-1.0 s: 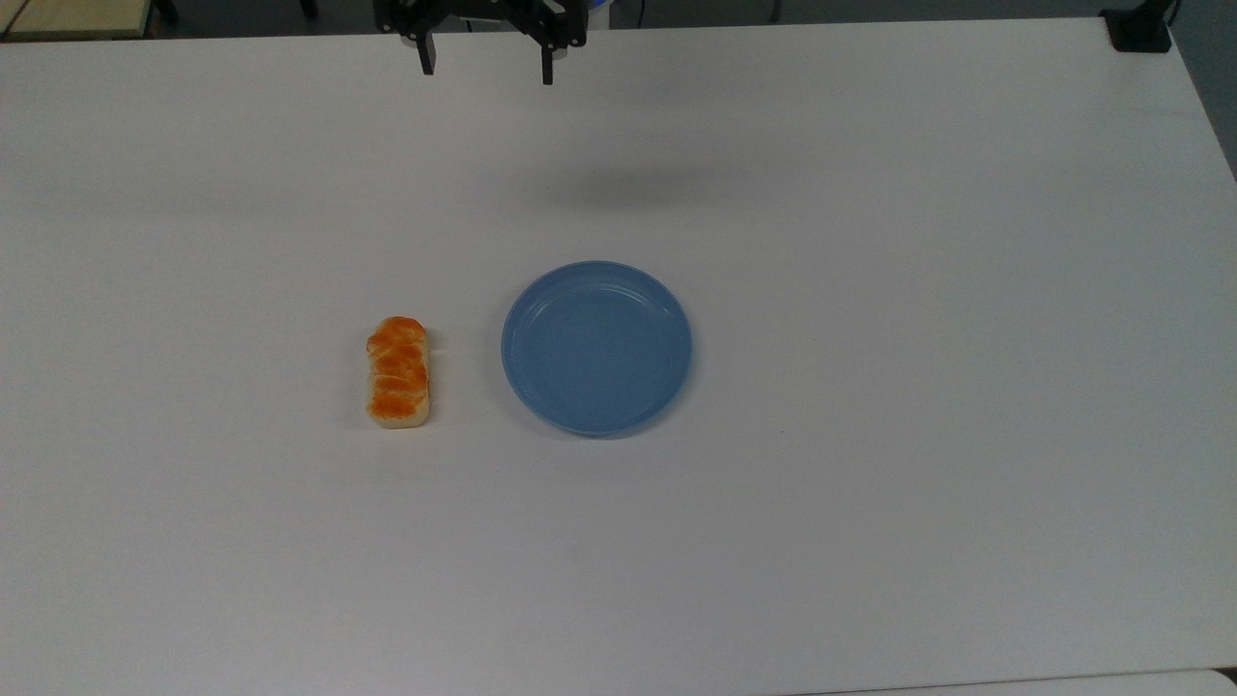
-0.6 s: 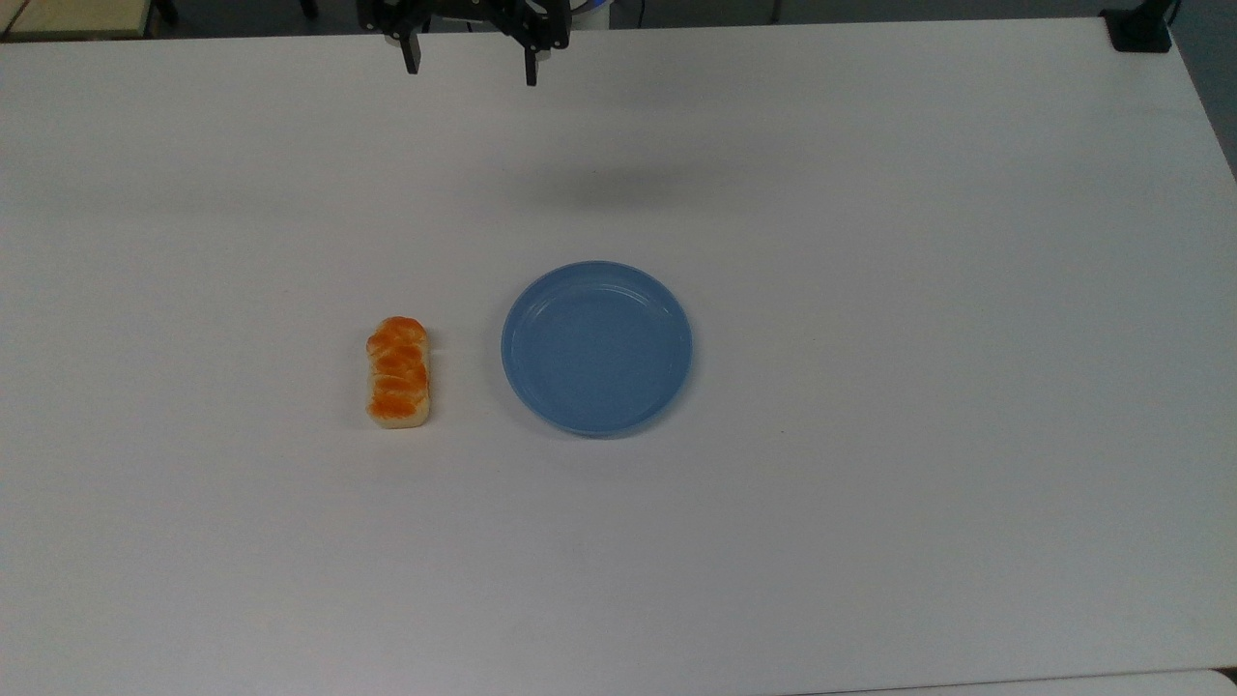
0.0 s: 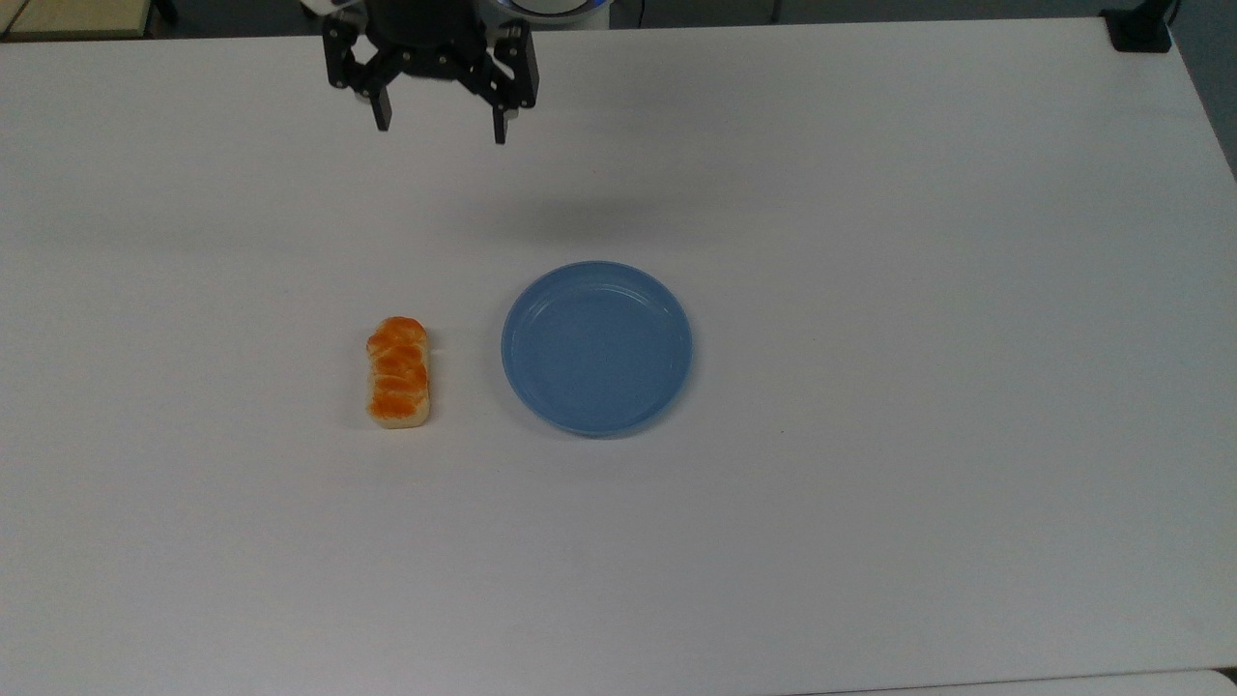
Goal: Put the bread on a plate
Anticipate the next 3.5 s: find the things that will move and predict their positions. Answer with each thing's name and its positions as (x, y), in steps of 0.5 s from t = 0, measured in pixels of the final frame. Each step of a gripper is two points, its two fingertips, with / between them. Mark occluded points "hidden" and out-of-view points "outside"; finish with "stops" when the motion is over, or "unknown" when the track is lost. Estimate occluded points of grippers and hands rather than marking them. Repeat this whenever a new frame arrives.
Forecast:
golden bread roll: (398, 371) (398, 371) (398, 371) (402, 371) (433, 357) (590, 331) (598, 340) (599, 340)
gripper: (389, 123)/(493, 134) (356, 252)/(449, 267) (360, 341)/(445, 350) (373, 383)/(436, 389) (405, 372)/(459, 375) (561, 343)/(616, 342) (569, 347)/(631, 347) (540, 313)/(628, 316)

